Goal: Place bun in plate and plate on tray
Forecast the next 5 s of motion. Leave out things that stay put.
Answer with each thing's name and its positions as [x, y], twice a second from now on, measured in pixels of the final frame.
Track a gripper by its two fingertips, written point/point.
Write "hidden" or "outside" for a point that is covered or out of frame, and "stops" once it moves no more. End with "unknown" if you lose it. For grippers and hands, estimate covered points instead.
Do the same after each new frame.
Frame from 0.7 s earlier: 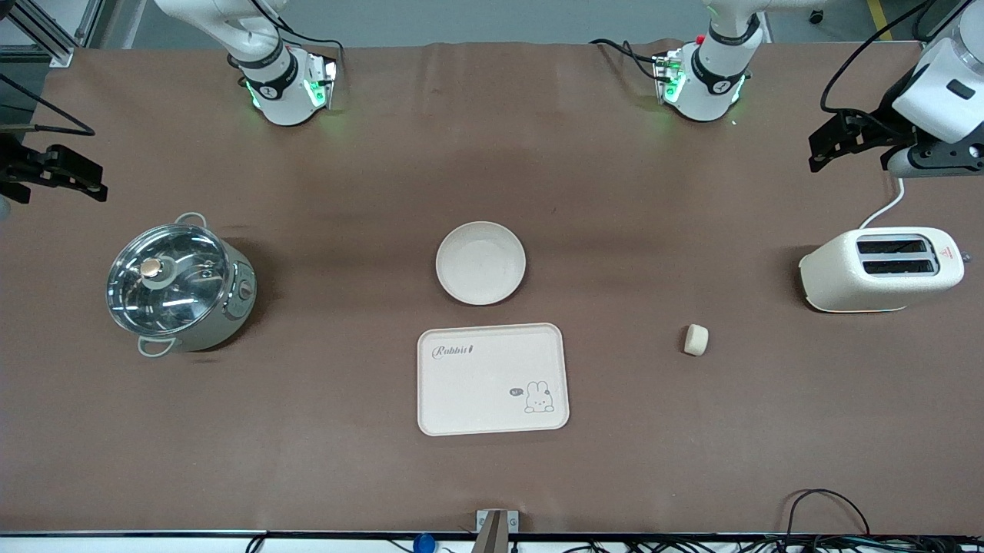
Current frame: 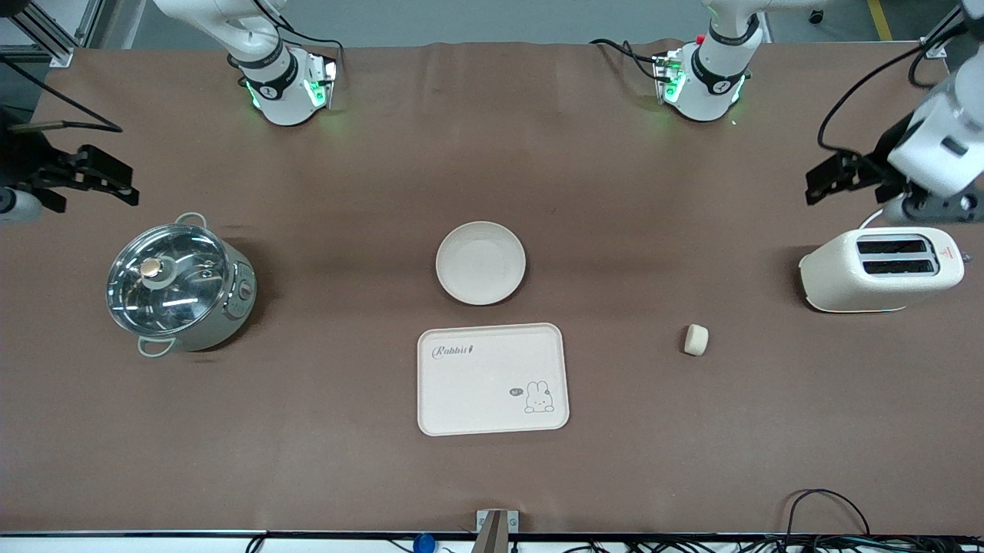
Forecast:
small white bun: [696, 339] [696, 339] [696, 339] [696, 339] hidden hidden hidden [483, 269] [490, 283] [500, 318] [498, 370]
round cream plate: [480, 263] [480, 263] [480, 263] [480, 263] [480, 263] [480, 263] [480, 263] [480, 263] [485, 274] [493, 307] [493, 358]
robot's left gripper: [811, 201]/[874, 199] [759, 296]/[811, 293] [697, 336]/[739, 329] [683, 344]/[710, 339] [638, 328]/[647, 325] [539, 287]/[549, 282] [489, 266]/[501, 257] [472, 282]/[504, 258] [581, 316]/[620, 290] [726, 313]/[779, 296] [804, 230]/[871, 224]
robot's right gripper: [70, 207]/[137, 200] [198, 255]/[257, 247] [328, 289]/[375, 284] [389, 280]/[430, 275] [408, 264]/[446, 260] [421, 264]/[450, 262] [434, 265]/[439, 265] [436, 266]/[439, 265] [447, 269]/[449, 269] [448, 295]/[450, 295] [446, 351]/[448, 351]

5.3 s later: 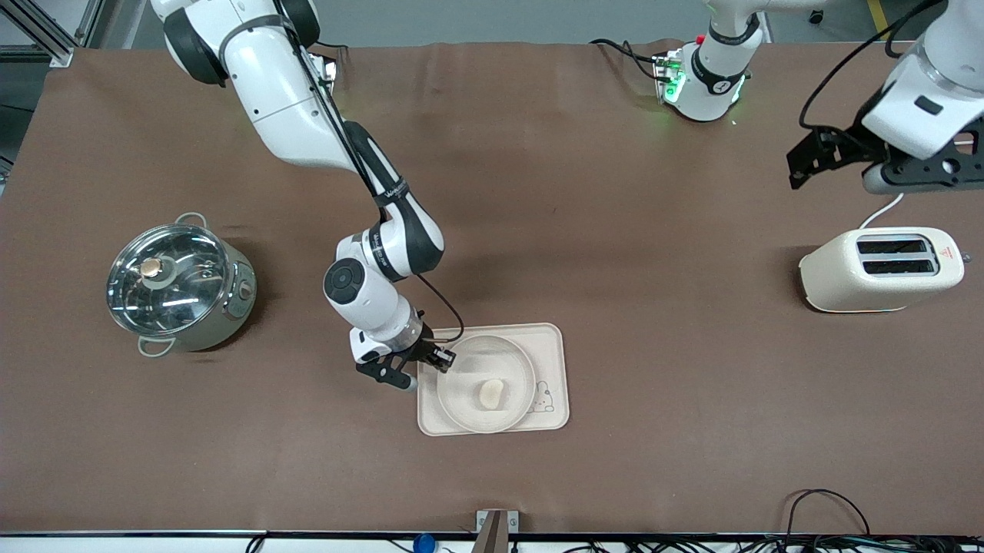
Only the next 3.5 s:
robot's right gripper: [443, 369]/[445, 370] [442, 370]/[449, 372] [429, 366]/[462, 377] [404, 362]/[441, 376] [281, 347]/[323, 360] [123, 278]/[176, 284] [47, 236]/[108, 236] [23, 201]/[87, 200]

